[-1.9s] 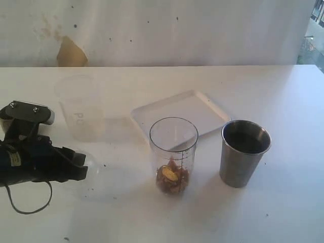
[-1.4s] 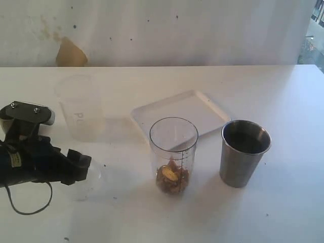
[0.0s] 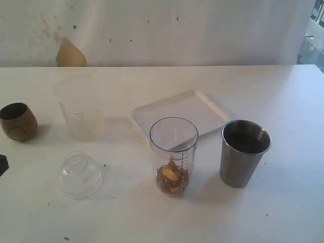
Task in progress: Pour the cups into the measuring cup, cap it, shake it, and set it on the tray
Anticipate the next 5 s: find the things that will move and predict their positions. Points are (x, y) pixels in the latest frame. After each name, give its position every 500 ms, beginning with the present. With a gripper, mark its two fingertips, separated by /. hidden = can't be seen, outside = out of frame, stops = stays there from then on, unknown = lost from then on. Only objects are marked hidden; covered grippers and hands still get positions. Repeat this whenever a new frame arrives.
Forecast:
robot's left gripper: (4, 168)/(4, 168) (4, 170)/(5, 170) outside outside outside outside stops

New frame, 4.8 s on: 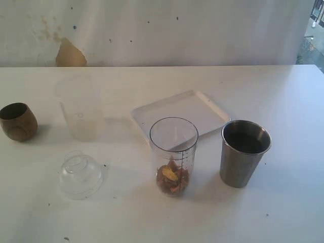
steel cup: (245, 153) (245, 153) (245, 153) (245, 153) (245, 153) (244, 152) (243, 149) (237, 133) (214, 101) (211, 97) (207, 98)
robot's right gripper: outside outside (275, 150)/outside (241, 170)/(285, 146) (222, 169)/(259, 147) (215, 161)/(249, 143) (216, 158)/(242, 144) (214, 136)/(241, 121) (193, 115)/(218, 92) (191, 115)/(213, 87) (191, 115)/(209, 82)

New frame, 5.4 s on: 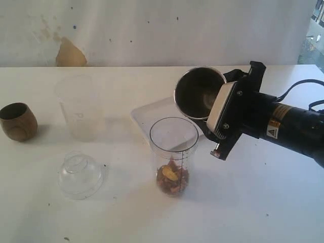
steel cup: (205, 98) (204, 93) (203, 88) (202, 81) (202, 78) (202, 78) (224, 79) (246, 79) (260, 79) (255, 74) (257, 70)
robot's right gripper: (192, 115)/(207, 80) (192, 114)/(205, 77) (190, 99)/(203, 62) (192, 95)/(202, 57) (193, 90)/(201, 52) (193, 89)/(201, 51) (190, 86)/(208, 52) (229, 74)/(259, 67) (240, 82)/(267, 78) (223, 85)/(248, 73) (230, 75)/(259, 65)

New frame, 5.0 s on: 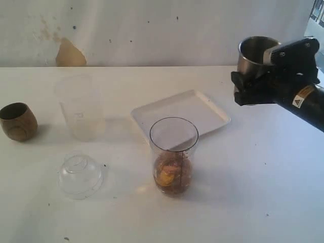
steel cup: (257, 70) (262, 93) (265, 111) (266, 112) (266, 112) (266, 112) (266, 112) (266, 112) hidden hidden hidden
robot's right gripper: (230, 75)/(259, 65) (246, 106)/(274, 101) (243, 111)/(270, 106) (239, 106)/(275, 100) (252, 69)/(294, 64) outside (84, 32)/(129, 5) (53, 89)/(98, 60) (37, 179)/(77, 149) (41, 162)/(77, 141) (46, 167)/(81, 149)

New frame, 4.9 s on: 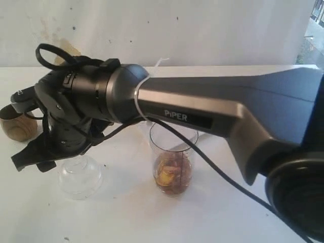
clear domed lid: (80, 175) (80, 175) (80, 175) (80, 165) (101, 114) (175, 116) (175, 125) (174, 124) (173, 123) stops
robot's right gripper: (46, 163)/(81, 145) (49, 166)/(83, 149) (58, 171)/(85, 156) (62, 165)/(85, 150) (80, 101)/(110, 84) (155, 98)/(182, 84) (164, 108)/(190, 100) (157, 108)/(182, 100) (160, 109)/(185, 100) (159, 108)/(184, 99) (158, 109)/(182, 100)

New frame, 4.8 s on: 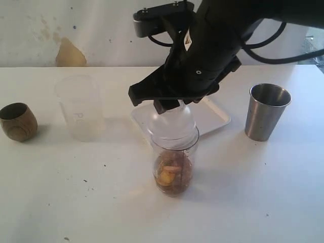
clear domed lid: (172, 123) (172, 123) (175, 132) (174, 130) (172, 128) (172, 127) (172, 127) (172, 128) (172, 127) (171, 126) (170, 128)
robot's right gripper: (158, 109)/(183, 101) (159, 109)/(183, 101) (167, 116)/(190, 108) (165, 116)/(188, 107) (162, 116)/(187, 105) (169, 82)/(180, 77) (171, 107)/(171, 107) (169, 109)/(169, 109) (170, 95)/(170, 95) (163, 99)/(163, 99) (162, 102)/(162, 102)

